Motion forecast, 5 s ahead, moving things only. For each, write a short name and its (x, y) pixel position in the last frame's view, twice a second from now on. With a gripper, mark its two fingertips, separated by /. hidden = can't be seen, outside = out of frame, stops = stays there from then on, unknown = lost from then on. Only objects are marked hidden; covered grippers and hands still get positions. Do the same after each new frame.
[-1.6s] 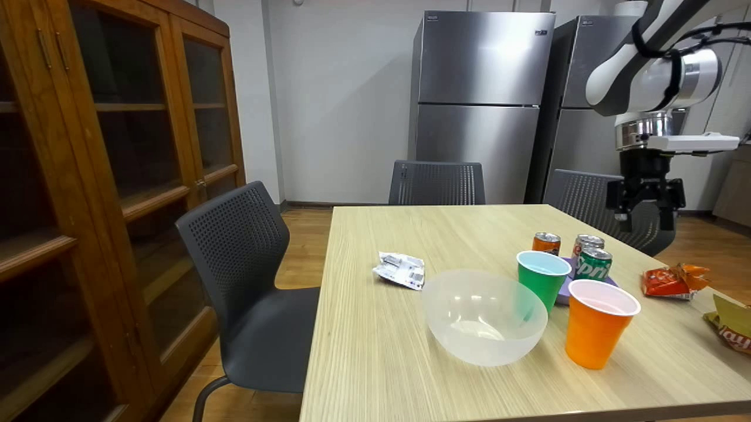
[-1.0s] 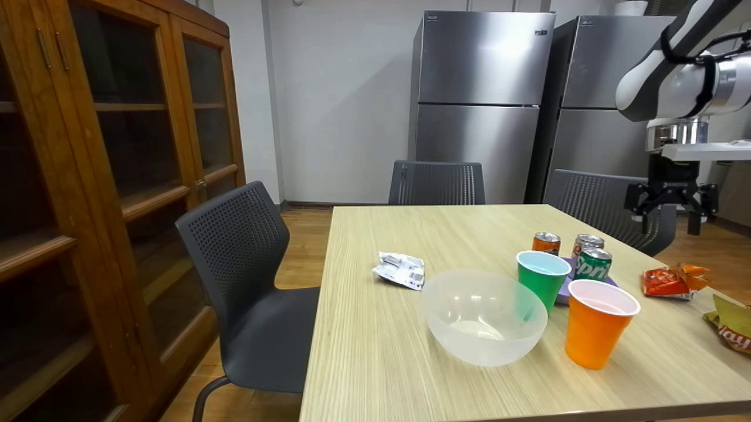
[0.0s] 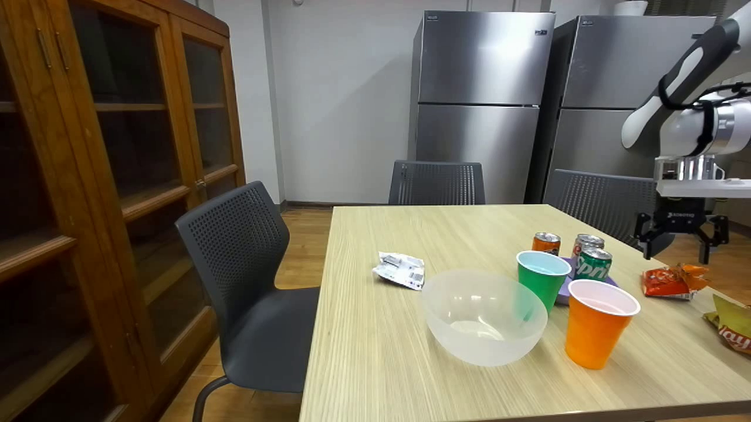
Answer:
orange snack bag: (674, 281) (674, 281) (671, 281) (665, 279) (662, 272) (658, 253) (644, 228) (625, 207) (589, 203) (555, 205) (529, 217)
gripper: (702, 263)/(651, 260) (698, 267)/(649, 263) (686, 271)/(647, 268) (670, 269)/(661, 268) (667, 267)/(667, 267) (668, 241)/(667, 241) (658, 213)/(657, 213) (631, 196)/(630, 196) (594, 190)/(593, 190) (559, 190)/(558, 190) (527, 199)/(527, 200)

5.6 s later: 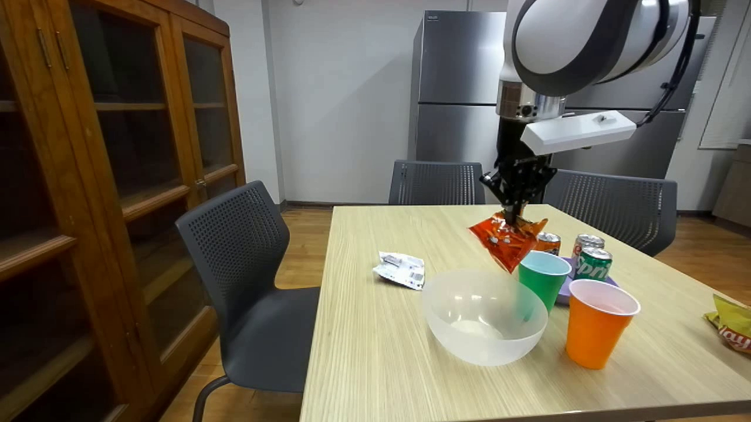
orange snack bag: (508, 240) (503, 270) (496, 288) (484, 306) (476, 317) stops
gripper: (511, 221)/(510, 221) (507, 247)/(506, 247) (498, 264)/(498, 264) (490, 291)/(490, 291) (473, 301)/(473, 301) (471, 306)/(471, 306) (482, 295)/(463, 307) (486, 266)/(452, 286) (487, 247)/(453, 268) (488, 248)/(454, 269) (470, 246)/(438, 267)

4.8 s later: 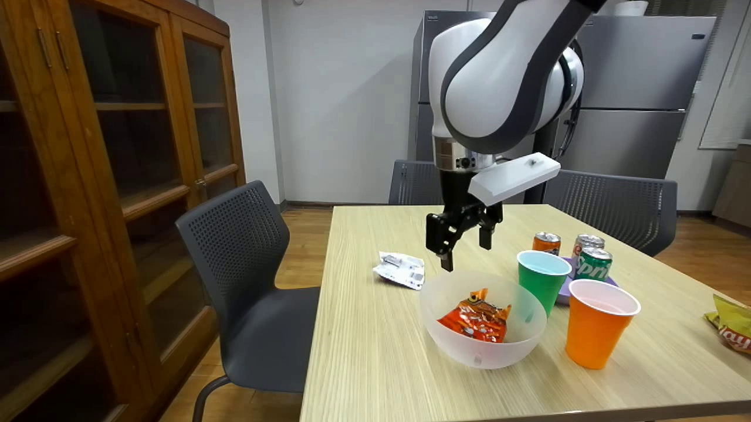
white snack bag: (400, 271) (400, 271) (400, 271) (400, 271) (400, 271) (400, 271) (400, 271) (398, 269) (391, 265) (390, 259) (397, 251)
gripper: (482, 247)/(449, 268) (452, 242)/(421, 263) (433, 240)/(406, 260) (421, 244)/(399, 264) (410, 247)/(392, 265) (404, 251)/(387, 268) (399, 255)/(387, 267) (393, 260)/(391, 262) (386, 260)/(386, 260) (376, 242)/(375, 242) (374, 222)/(374, 222)

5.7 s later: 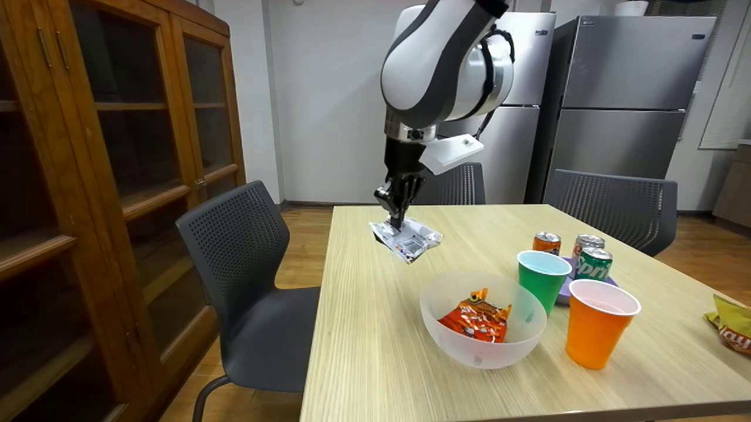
white snack bag: (406, 239) (431, 261) (452, 279) (462, 289) (467, 301) stops
gripper: (396, 225)/(395, 225) (425, 243)/(425, 243) (439, 263)/(439, 263) (450, 270)/(450, 270) (453, 284)/(452, 284) (450, 296)/(450, 296) (448, 293)/(443, 296) (454, 271)/(434, 285) (474, 240)/(447, 259) (518, 223)/(489, 240) (577, 220)/(542, 232)

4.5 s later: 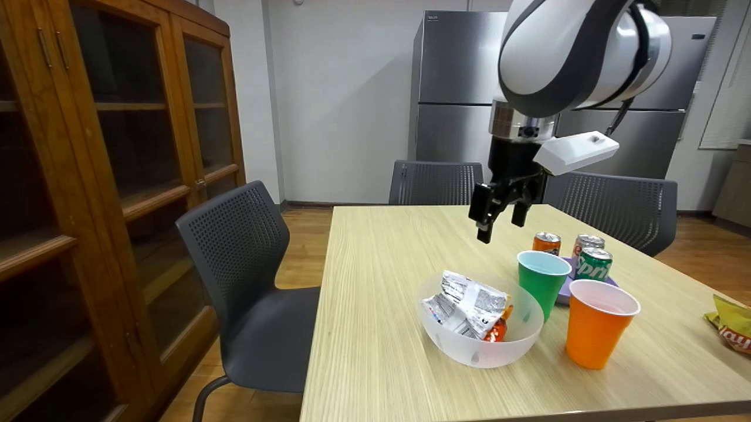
gripper: (515, 224)/(486, 240) (572, 220)/(538, 232) (632, 224)/(588, 229) (679, 231)/(626, 229) (724, 243)/(662, 236) (734, 250)/(670, 242) (733, 249)/(669, 240) (736, 250)/(671, 239) outside/(695, 250) outside/(724, 267) outside/(749, 284)

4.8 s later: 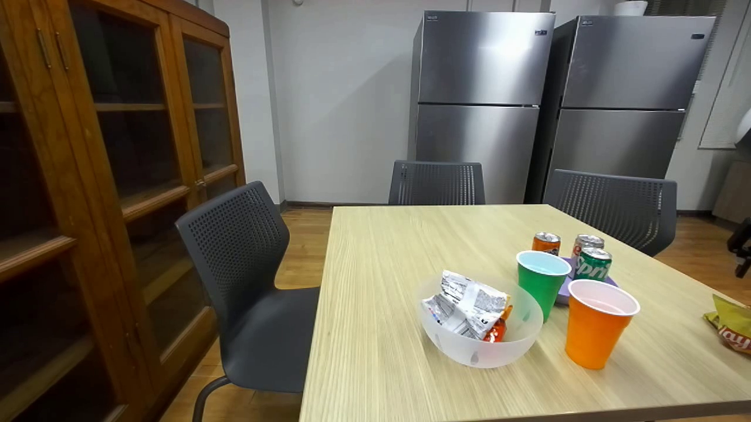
yellow Lay's chip bag: (735, 325) (735, 325) (735, 325) (735, 325) (738, 325) (737, 317) (733, 299) (702, 264) (666, 225) (615, 207) (567, 205)
gripper: outside/(743, 277) outside outside outside outside outside outside (740, 253)/(739, 253) (684, 213)/(684, 213) (628, 194)/(627, 194) (573, 193)/(573, 193)

